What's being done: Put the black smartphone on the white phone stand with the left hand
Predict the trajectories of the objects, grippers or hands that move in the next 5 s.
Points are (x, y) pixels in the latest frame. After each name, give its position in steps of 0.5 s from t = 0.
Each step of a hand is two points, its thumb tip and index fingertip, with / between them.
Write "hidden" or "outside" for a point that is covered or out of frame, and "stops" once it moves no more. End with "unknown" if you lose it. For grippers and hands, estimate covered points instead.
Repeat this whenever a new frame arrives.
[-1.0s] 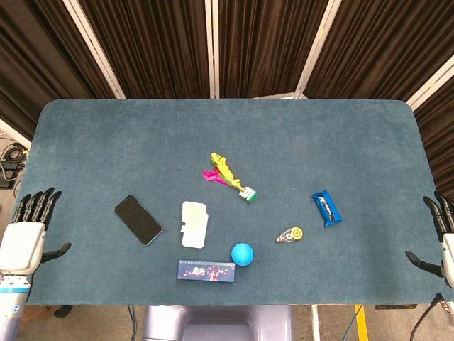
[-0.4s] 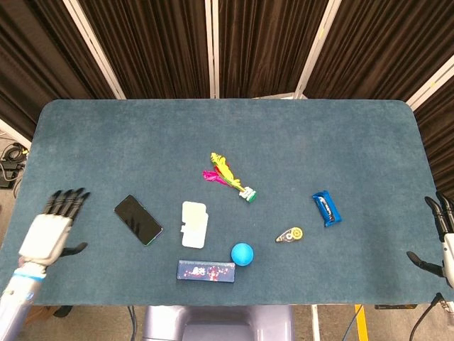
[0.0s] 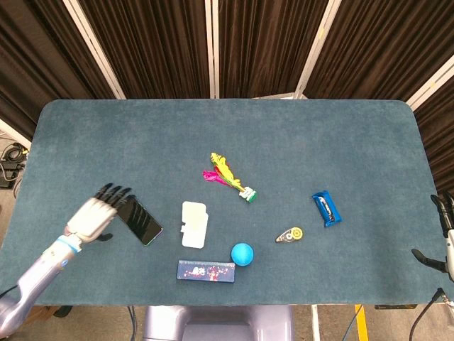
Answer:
black smartphone: (138, 220) (138, 220) (137, 222) (139, 206) (161, 187) (183, 198) (190, 203) (193, 206) stops
left robot hand: (112, 235)/(134, 196) (129, 237)/(154, 212) (131, 235)/(152, 215) (134, 221)/(156, 204) (155, 206)/(180, 201) (172, 216)/(199, 220) (178, 220)/(205, 225) (179, 223)/(206, 229) (179, 224)/(209, 232) (178, 227)/(222, 234) (177, 212)/(216, 185)
right robot hand: (412, 250)/(431, 195) (416, 248)/(436, 194) (414, 248)/(433, 194) (415, 248)/(435, 194) (418, 248)/(440, 194) (421, 247)/(446, 194) (424, 247)/(453, 196) (426, 247)/(453, 196) (426, 247)/(453, 196) (425, 249)/(453, 196) (420, 250)/(445, 195)

